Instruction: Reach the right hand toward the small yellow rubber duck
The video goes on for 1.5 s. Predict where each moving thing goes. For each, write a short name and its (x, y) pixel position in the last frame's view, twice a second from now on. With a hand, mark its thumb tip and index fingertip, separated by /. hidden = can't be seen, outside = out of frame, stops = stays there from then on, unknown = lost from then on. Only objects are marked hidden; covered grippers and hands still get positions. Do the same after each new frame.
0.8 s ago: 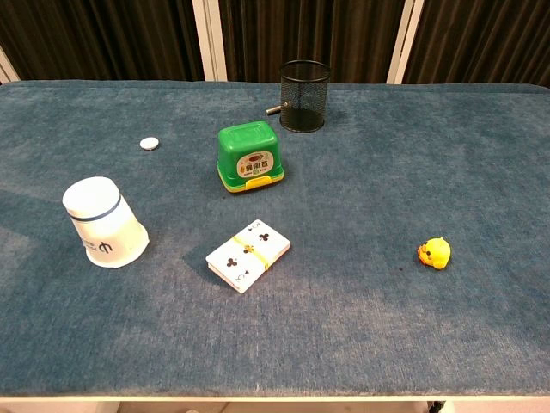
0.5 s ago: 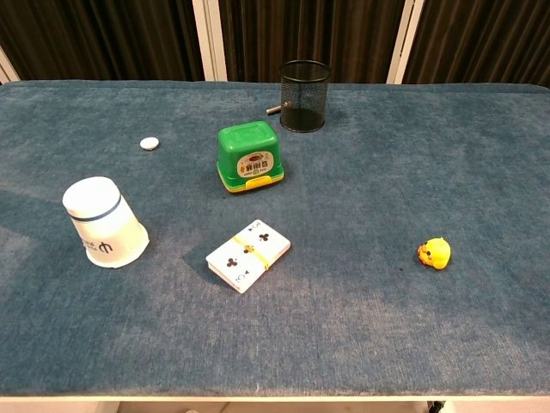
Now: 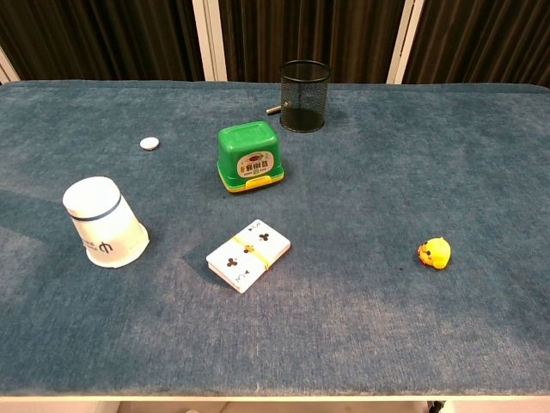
right robot hand: outside (511, 250)/(461, 185) (488, 263)/(447, 213) (464, 269)/(434, 232)

